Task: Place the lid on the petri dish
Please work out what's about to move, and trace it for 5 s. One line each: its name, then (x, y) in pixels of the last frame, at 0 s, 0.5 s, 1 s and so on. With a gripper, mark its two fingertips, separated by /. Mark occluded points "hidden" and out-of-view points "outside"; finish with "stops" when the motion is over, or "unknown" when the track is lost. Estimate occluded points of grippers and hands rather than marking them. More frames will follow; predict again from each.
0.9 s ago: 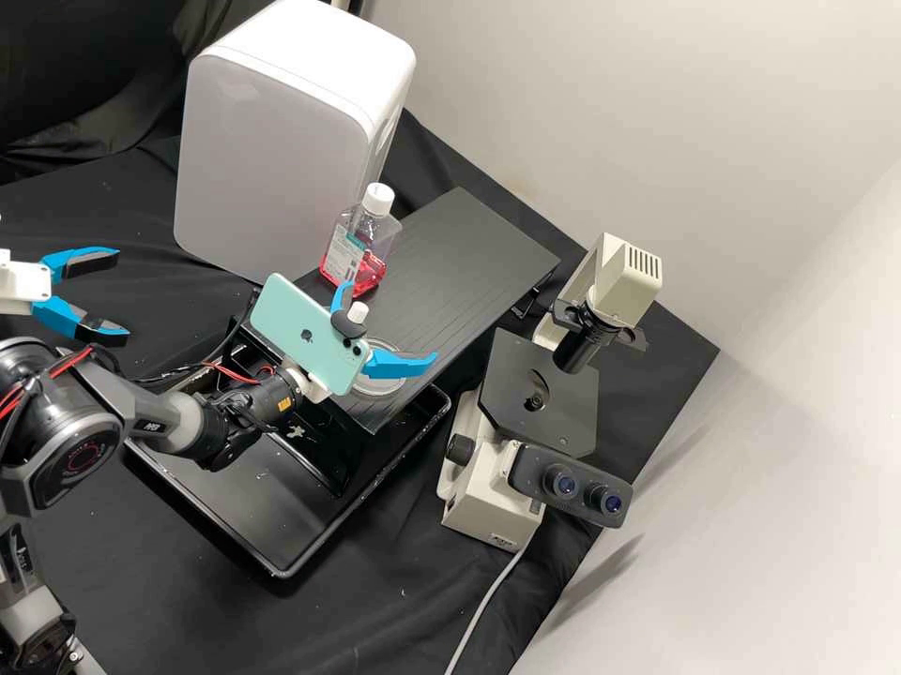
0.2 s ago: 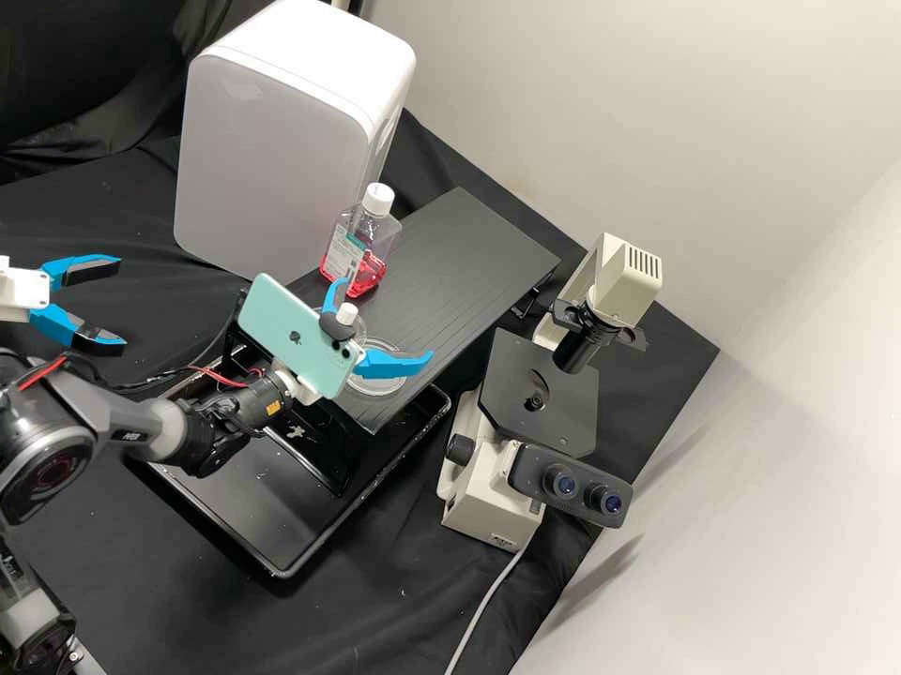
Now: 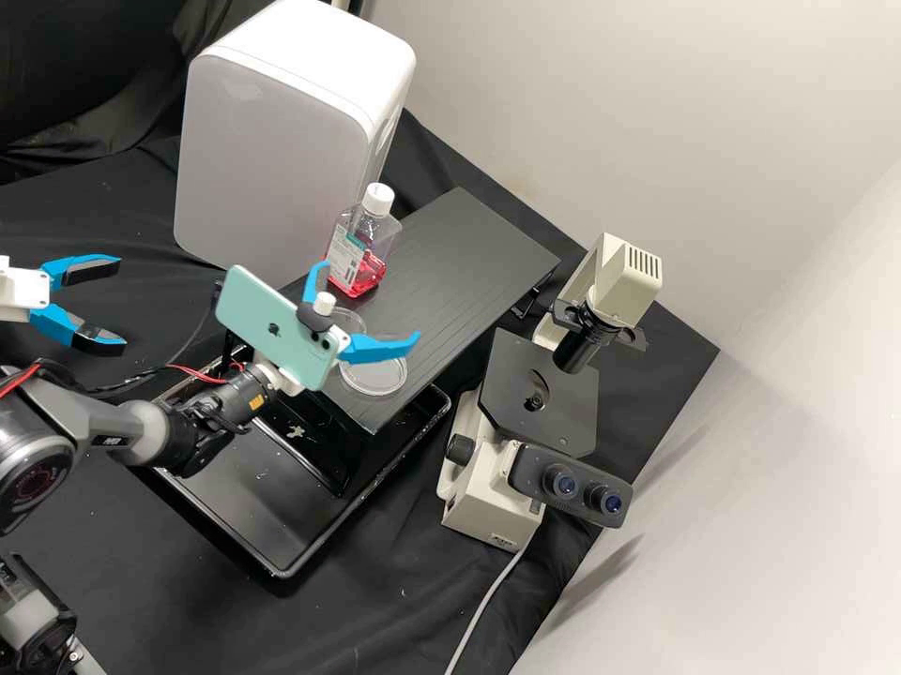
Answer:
clear petri dish lid: (332, 332) (332, 332) (332, 332) (332, 332) (332, 332) (337, 334) (346, 337) (354, 340) (360, 344) (374, 363) (377, 366)
robot's right gripper: (414, 340)/(329, 268) (363, 339)/(273, 287) (363, 349)/(275, 293) (381, 368)/(298, 310) (373, 354)/(323, 318) (378, 359)/(328, 320) (391, 375)/(343, 331) (396, 395)/(351, 347) (395, 407)/(320, 330) (397, 414)/(322, 335) (389, 396)/(345, 349)

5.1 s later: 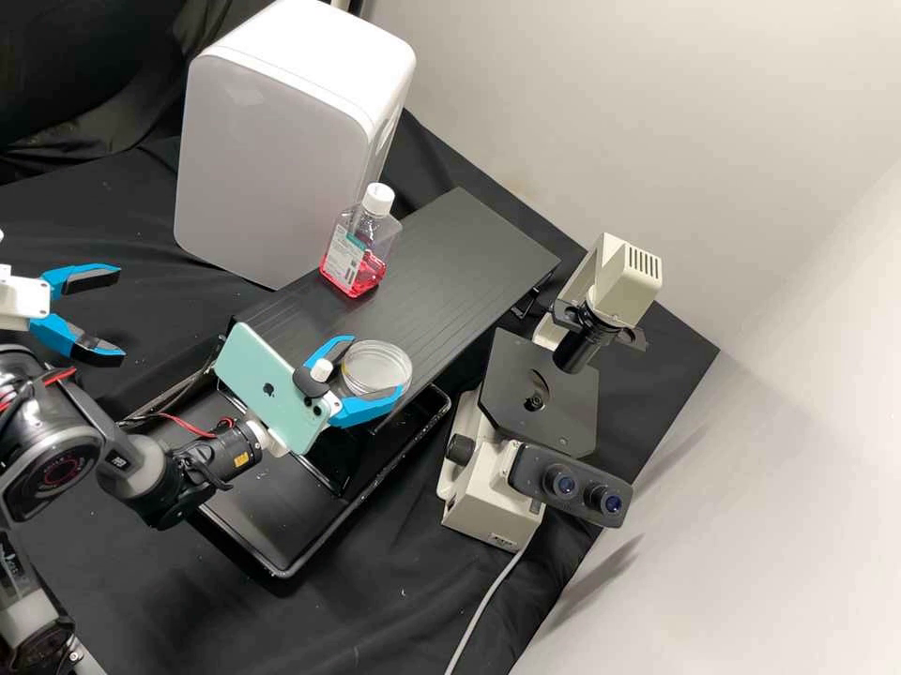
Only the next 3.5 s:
robot's right gripper: (396, 394)/(351, 346) (393, 410)/(318, 333) (397, 414)/(322, 336) (389, 396)/(345, 349) (391, 395)/(346, 347) (399, 409)/(324, 333) (394, 402)/(315, 329) (386, 416)/(311, 336)

